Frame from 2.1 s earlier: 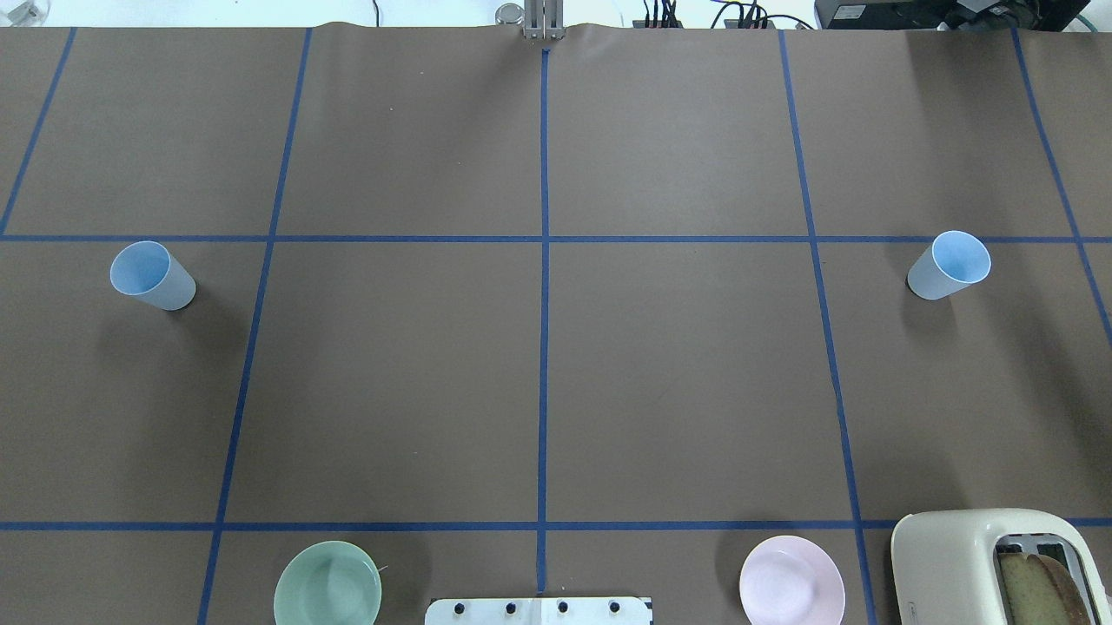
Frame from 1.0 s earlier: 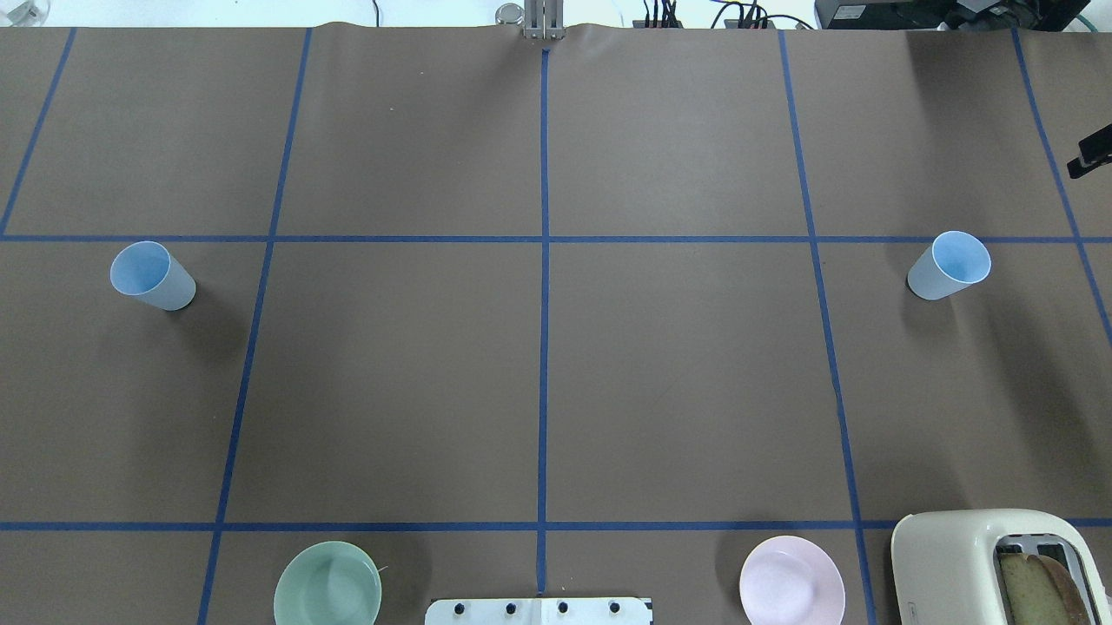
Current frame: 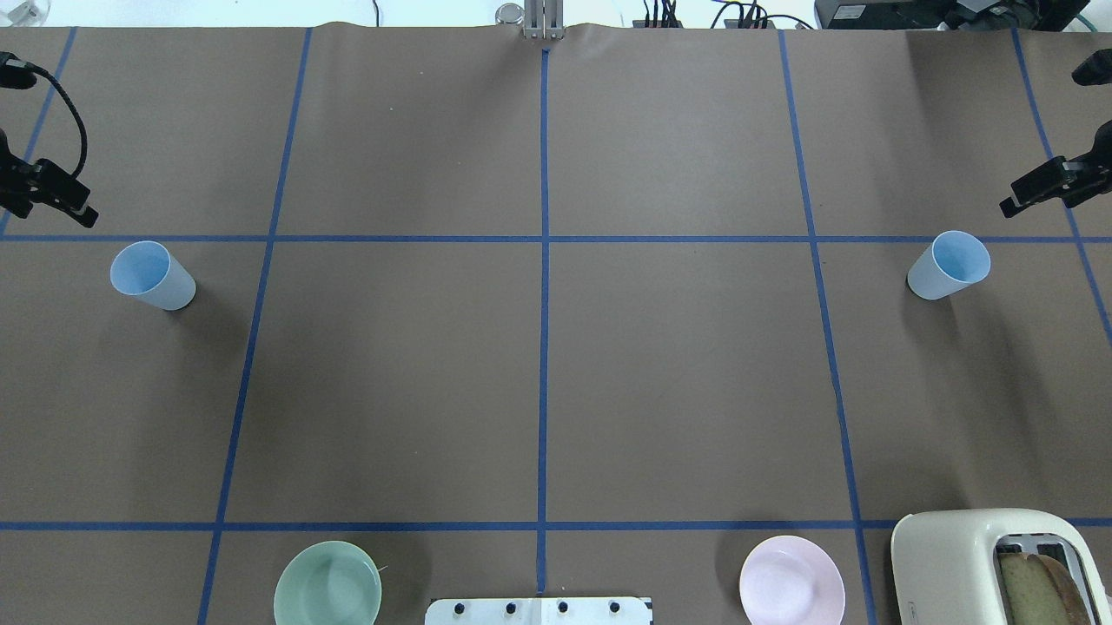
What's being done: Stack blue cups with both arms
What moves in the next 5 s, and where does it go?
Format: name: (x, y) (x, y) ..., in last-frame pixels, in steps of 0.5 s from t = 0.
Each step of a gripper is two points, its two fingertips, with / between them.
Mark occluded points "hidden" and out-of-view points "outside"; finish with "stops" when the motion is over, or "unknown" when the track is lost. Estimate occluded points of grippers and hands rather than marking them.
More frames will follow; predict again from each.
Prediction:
light blue cup: (153, 276) (153, 276) (153, 276) (181, 272) (244, 263) (306, 254) (361, 250) (403, 260) (450, 276) (498, 296) (527, 311)
robot's left gripper: (29, 211)/(90, 221) (71, 247)/(125, 255) (99, 268)/(133, 274) (124, 279)/(135, 281) (158, 257)/(159, 257) (236, 236)/(237, 236) (337, 257)/(338, 257) (373, 267)/(375, 266) (423, 282)/(424, 281) (473, 303)/(475, 302) (499, 315)/(500, 315)
robot's right gripper: (1007, 208)/(1065, 199) (1003, 226)/(1059, 216) (989, 234)/(1044, 222) (977, 242)/(1031, 229) (963, 253)/(1017, 237) (968, 264)/(1016, 247) (968, 266)/(1012, 250) (958, 256)/(1002, 241) (960, 257)/(1000, 243) (971, 262)/(996, 254) (979, 259)/(985, 257)

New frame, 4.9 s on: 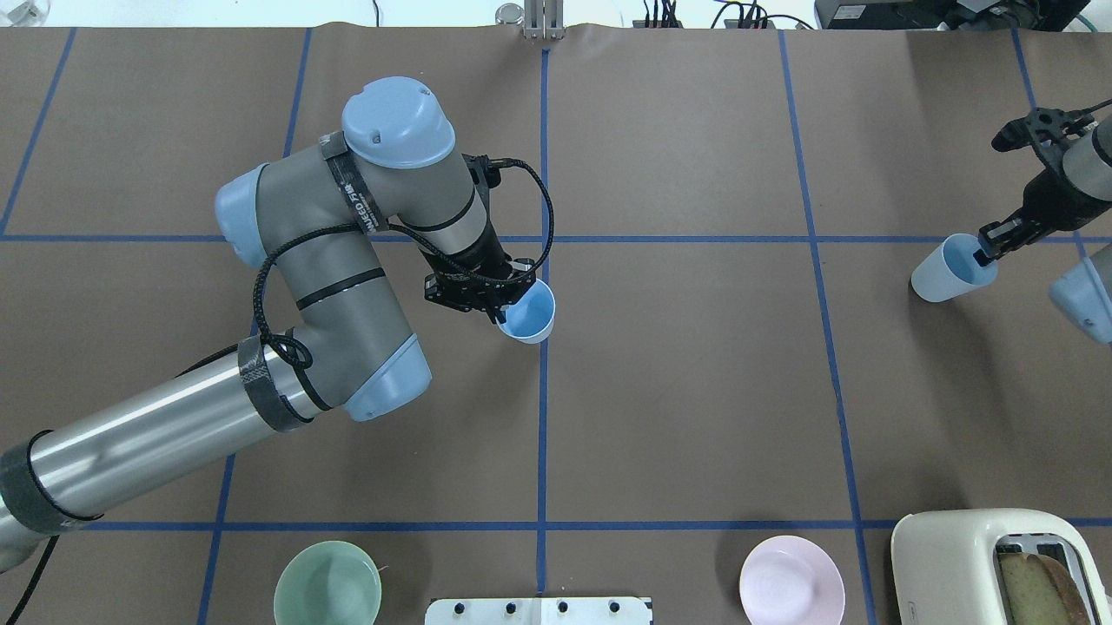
light blue cup: (954, 267) (947, 260) (931, 237) (894, 205) (795, 194) (688, 217) (599, 253) (545, 278) (528, 290) (529, 298) (530, 307)
robot's left gripper: (498, 315)/(499, 315) (503, 320)/(504, 320) (503, 323)/(514, 322) (472, 300)/(531, 291) (382, 254)/(446, 246) (275, 217)/(340, 222) (198, 218)/(257, 233) (184, 225)/(241, 242) stops
robot's right gripper: (979, 260)/(987, 257) (973, 251)/(975, 250) (962, 231)/(964, 230) (933, 192)/(935, 191) (829, 188)/(831, 188) (717, 217)/(719, 217) (629, 256)/(631, 256) (573, 280)/(575, 280) (557, 286)/(559, 286) (556, 291)/(559, 291) (546, 290)/(571, 291)

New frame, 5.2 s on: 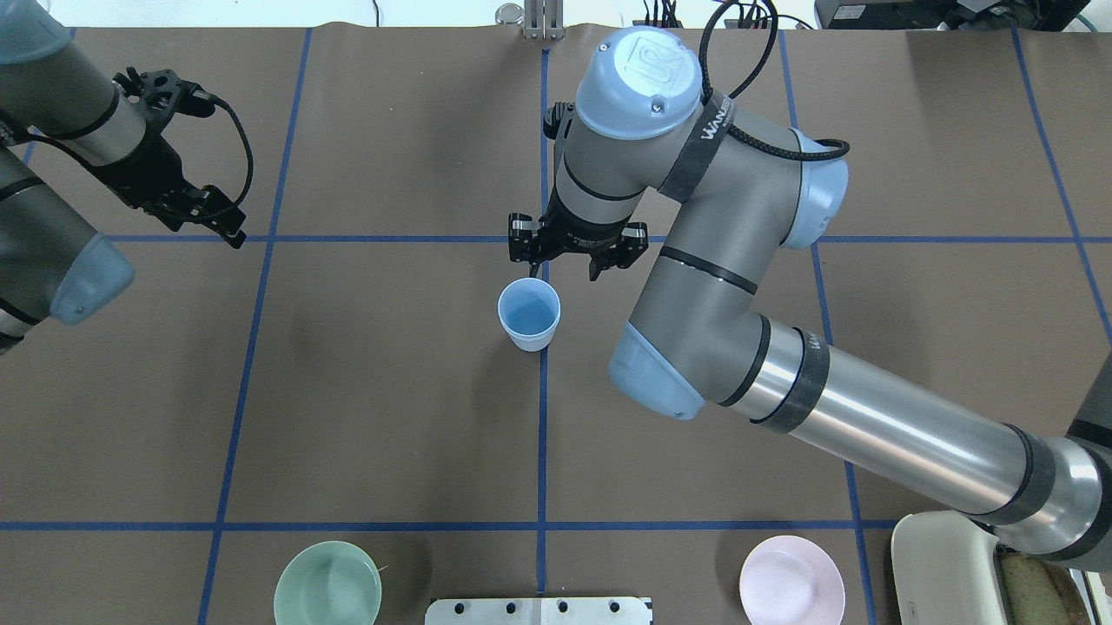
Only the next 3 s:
robot's left gripper: (183, 225)/(239, 241) (160, 203)/(218, 219) (51, 157)/(107, 178) outside outside outside outside
robot's right gripper: (541, 271)/(589, 274) (634, 172)/(705, 176) (776, 106)/(848, 106) (940, 94)/(1016, 92) (1099, 135)/outside outside outside

